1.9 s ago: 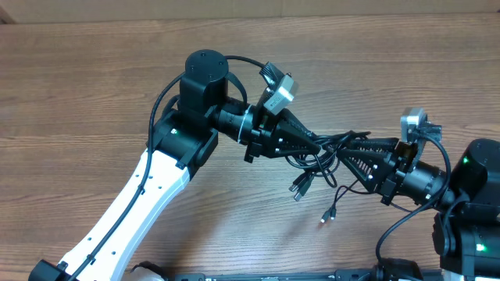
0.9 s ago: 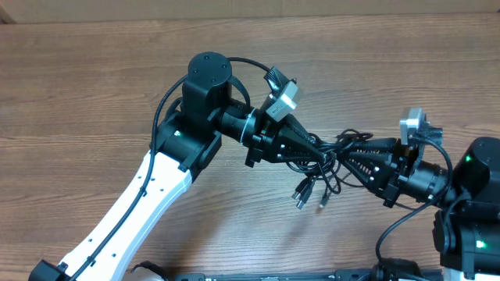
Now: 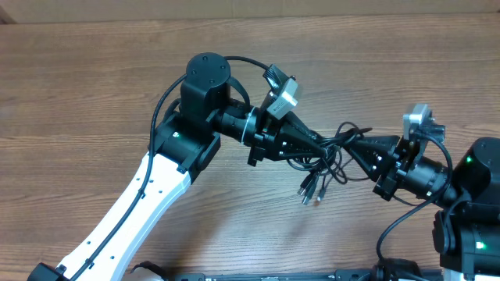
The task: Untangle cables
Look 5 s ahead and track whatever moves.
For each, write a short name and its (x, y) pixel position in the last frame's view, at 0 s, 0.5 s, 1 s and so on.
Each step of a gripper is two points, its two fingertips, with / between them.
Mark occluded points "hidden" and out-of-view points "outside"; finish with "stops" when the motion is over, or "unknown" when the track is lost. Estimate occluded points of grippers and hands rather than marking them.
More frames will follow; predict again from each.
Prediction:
short thin black cable: (331, 162) (327, 156) (323, 151) (322, 150) (330, 163) (333, 165) (334, 169) (328, 168) (324, 168) (329, 165) (331, 163)
long thin black cable: (328, 162) (324, 156) (320, 151) (319, 150) (327, 162) (330, 165) (330, 168) (325, 166) (322, 165) (326, 164) (328, 162)
thick black cable: (320, 158) (316, 153) (312, 147) (310, 145) (318, 155) (322, 161) (322, 165) (314, 159) (311, 155) (317, 157) (320, 157)
robot's left gripper: (325, 153)/(325, 154) (327, 152)/(327, 153) (323, 150)/(323, 150) (312, 136)/(312, 136) (323, 150)/(323, 151) (330, 161)/(330, 161) (329, 162)/(329, 162) (321, 149)/(321, 150) (318, 145)/(318, 145) (325, 149)/(325, 149) (329, 153)/(329, 153)
robot's right gripper: (345, 139)/(345, 139) (366, 114)/(366, 114) (363, 130)/(371, 128) (342, 148)/(351, 141) (339, 151)/(346, 141) (338, 152)/(344, 140) (337, 156)/(340, 149) (335, 161)/(341, 145) (334, 163)/(342, 144) (334, 162)/(345, 139) (333, 156)/(342, 136)

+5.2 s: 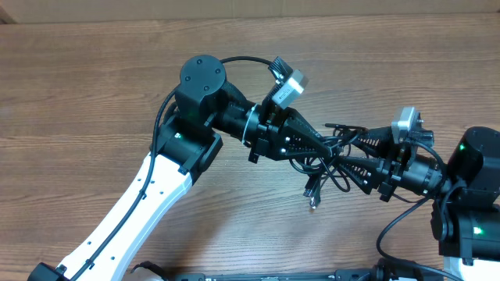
short thin black cable: (330, 162) (337, 162) (336, 171) (340, 162) (343, 157) (343, 154) (341, 160) (330, 162) (306, 163) (284, 166) (282, 166)
long thin black cable: (327, 162) (331, 162) (331, 171) (335, 162) (338, 157) (339, 154) (337, 159) (327, 161) (302, 162) (280, 164) (279, 165)
thick black cable: (320, 157) (322, 158) (323, 163) (327, 157) (330, 152) (330, 147) (327, 145) (316, 141) (289, 135) (262, 133) (259, 133)
robot's left gripper: (329, 153)/(329, 153) (329, 159)/(328, 159) (331, 157)/(331, 157) (332, 155)/(332, 155) (333, 150)/(333, 151) (334, 146)/(334, 147) (331, 151)/(331, 151) (317, 136)/(317, 137) (286, 120)/(286, 120) (269, 112)/(269, 112) (262, 117)/(262, 117)
robot's right gripper: (333, 156)/(342, 136) (336, 148)/(344, 127) (338, 144)/(338, 144) (341, 134)/(341, 134) (346, 125)/(346, 125) (358, 120)/(358, 120) (368, 122)/(368, 122) (351, 134)/(364, 131) (340, 142)/(357, 136) (340, 137)/(365, 130) (328, 137)/(356, 145)

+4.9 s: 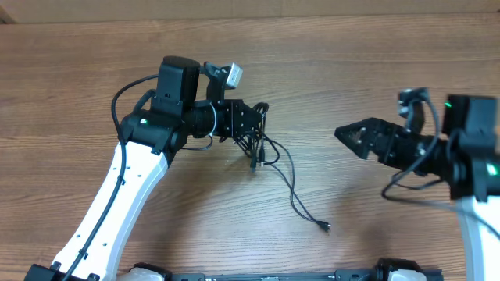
short thin black cable: (277, 166) (302, 165) (302, 165) (307, 168) (290, 169) (273, 170) (259, 171) (259, 171) (269, 170) (281, 170) (288, 168)
long thin black cable: (274, 165) (298, 164) (298, 165) (302, 169) (281, 173) (260, 176) (243, 182) (241, 183) (249, 184) (257, 186) (268, 189)
thick black cable: (253, 133) (281, 134) (281, 138) (287, 138) (262, 126) (238, 113) (236, 115) (236, 116) (252, 130) (265, 146) (263, 157)
robot's left gripper: (261, 117)/(261, 117) (280, 127)/(280, 127) (281, 131)/(281, 132) (287, 136)/(287, 136) (270, 122)/(270, 123) (232, 104)/(232, 104) (231, 103)/(231, 103) (230, 103)/(230, 103) (257, 120)/(257, 120) (273, 134)/(273, 134) (282, 140)/(282, 140)
robot's right gripper: (337, 134)/(363, 142) (290, 150)/(316, 147) (286, 139)/(312, 136) (292, 133)/(325, 133) (323, 141)/(364, 149) (338, 140)/(381, 150) (337, 139)/(379, 150) (289, 142)/(320, 138) (273, 148)/(296, 140) (269, 149)/(291, 138) (277, 137)/(308, 132)

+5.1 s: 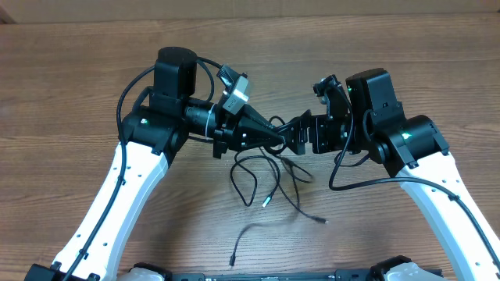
short thin black cable: (289, 168) (286, 165) (274, 162) (268, 158) (263, 154) (259, 155) stops
long thin black cable: (271, 190) (254, 178) (276, 137) (271, 137) (268, 135) (260, 131) stops
thick black cable: (262, 158) (273, 136) (248, 120) (227, 112) (207, 120) (198, 145) (197, 149) stops
robot's left gripper: (284, 139)/(283, 139) (284, 133)/(283, 133) (243, 114)/(243, 115) (211, 96)/(211, 96) (190, 87)/(190, 87) (144, 129)/(174, 118) (145, 143)/(176, 130) (139, 143)/(174, 135) (136, 127)/(173, 135) stops
robot's right gripper: (280, 134)/(313, 130) (296, 135)/(333, 136) (297, 137)/(335, 139) (299, 140)/(336, 142) (299, 139)/(337, 141) (298, 136)/(335, 139) (297, 136)/(335, 139) (283, 128)/(317, 131) (277, 114)/(309, 124) (253, 113)/(283, 126) (222, 118)/(251, 127)

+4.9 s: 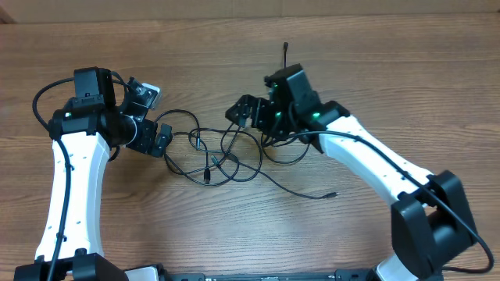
robot's right gripper: (228, 115)/(257, 126) (219, 124)/(244, 129) (231, 128)/(244, 131) (234, 130)/(243, 131) (235, 129)/(241, 131) (237, 130)/(239, 130) (237, 130)/(238, 130) (215, 139)/(247, 141) (209, 127)/(240, 128) (211, 112)/(243, 116) (232, 124)/(232, 124)

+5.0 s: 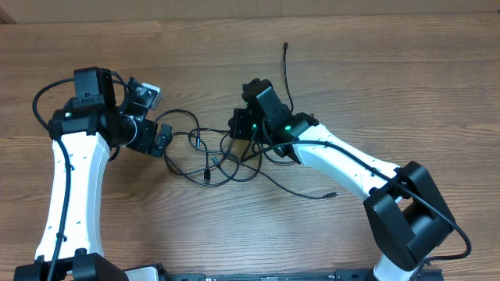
short thin black cable: (259, 155) (278, 144) (297, 133) (344, 125) (406, 113) (465, 187) (469, 187) (471, 165) (471, 164) (479, 177) (481, 182)
long thin black cable: (258, 130) (268, 135) (279, 139) (285, 142) stops
thick black cable: (197, 149) (216, 153) (235, 156) (245, 157) stops
robot's right gripper: (232, 124)/(232, 124) (242, 121)/(242, 121) (287, 103)/(288, 103) (360, 79)/(360, 79) (467, 66)/(467, 66) outside outside outside outside outside outside

